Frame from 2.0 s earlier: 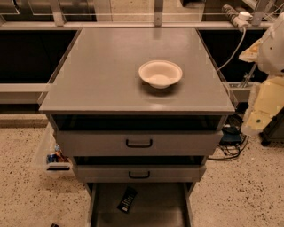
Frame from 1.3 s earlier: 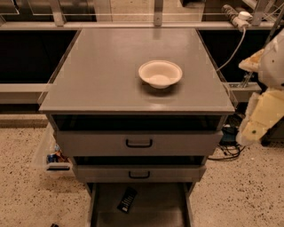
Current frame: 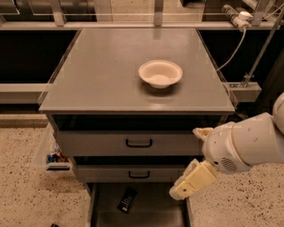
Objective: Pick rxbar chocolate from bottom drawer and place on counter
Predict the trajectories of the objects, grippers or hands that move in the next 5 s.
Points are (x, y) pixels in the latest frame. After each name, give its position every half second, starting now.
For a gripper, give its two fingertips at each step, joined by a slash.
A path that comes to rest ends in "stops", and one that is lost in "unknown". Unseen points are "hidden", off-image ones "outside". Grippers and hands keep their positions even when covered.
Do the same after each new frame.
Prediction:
robot gripper: (194, 131)/(173, 195) (191, 149)/(173, 207) (187, 162)/(171, 212) (184, 172)/(167, 216) (181, 178)/(163, 217) (179, 182)/(160, 218) (179, 185)/(159, 219) (181, 188)/(162, 218) (181, 189)/(162, 218) (180, 190)/(160, 218) (178, 190)/(157, 218)

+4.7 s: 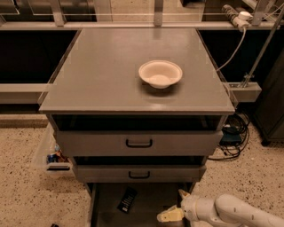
robot gripper: (179, 191)/(159, 218) (178, 190)/(156, 217) (176, 189)/(153, 217) (172, 189)/(149, 217) (165, 190)/(142, 219) (158, 190)/(136, 221) (155, 190)/(133, 221) (152, 189)/(131, 220) (149, 187)/(128, 219) (145, 186)/(125, 218) (139, 185)/(121, 217)

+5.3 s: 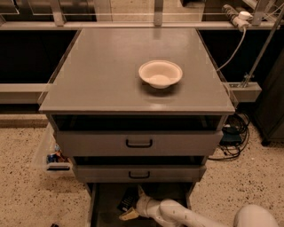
black rxbar chocolate bar: (127, 200) (127, 200) (127, 200) (127, 200) (127, 200) (127, 200) (127, 200) (127, 201) (126, 206) stops
robot gripper: (139, 186)/(120, 218) (135, 184)/(117, 217) (130, 184)/(114, 217) (129, 185)/(113, 219) (130, 186)/(114, 219) (131, 186)/(116, 218) (130, 186)/(115, 218) (130, 188)/(116, 216) (126, 192)/(117, 209) (124, 194)/(118, 206) (123, 195)/(118, 204)

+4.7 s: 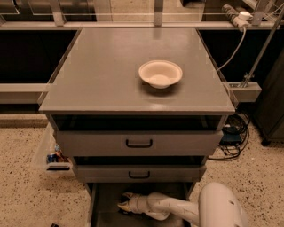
black rxbar chocolate bar: (126, 205) (127, 206) (129, 210) (147, 206) (157, 204) (163, 202) (169, 200) (170, 200) (171, 198) (172, 193) (172, 182)
robot gripper: (123, 194)/(118, 205) (123, 196)/(119, 204) (123, 200)/(122, 203) (143, 196)/(143, 199) (155, 194)/(155, 197) (162, 191)/(162, 194) (170, 189)/(170, 192) (170, 188)/(170, 191) (171, 186)/(171, 189) (171, 180)/(171, 183) (169, 167)/(169, 171)

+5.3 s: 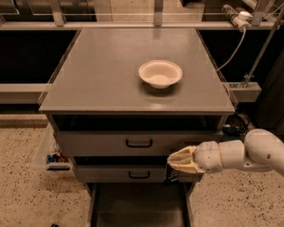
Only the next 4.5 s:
black rxbar chocolate bar: (172, 174) (179, 158) (187, 131) (192, 107) (197, 82) (191, 74) (189, 74) (189, 75) (191, 78) (192, 80)
robot gripper: (168, 159)/(168, 162) (173, 142)/(174, 146) (181, 113)/(182, 117) (187, 86)/(188, 92) (194, 60)/(194, 66) (187, 53)/(187, 59) (184, 52)/(184, 58) (185, 51)/(185, 59) (189, 46)/(189, 64) (191, 43)/(192, 68)

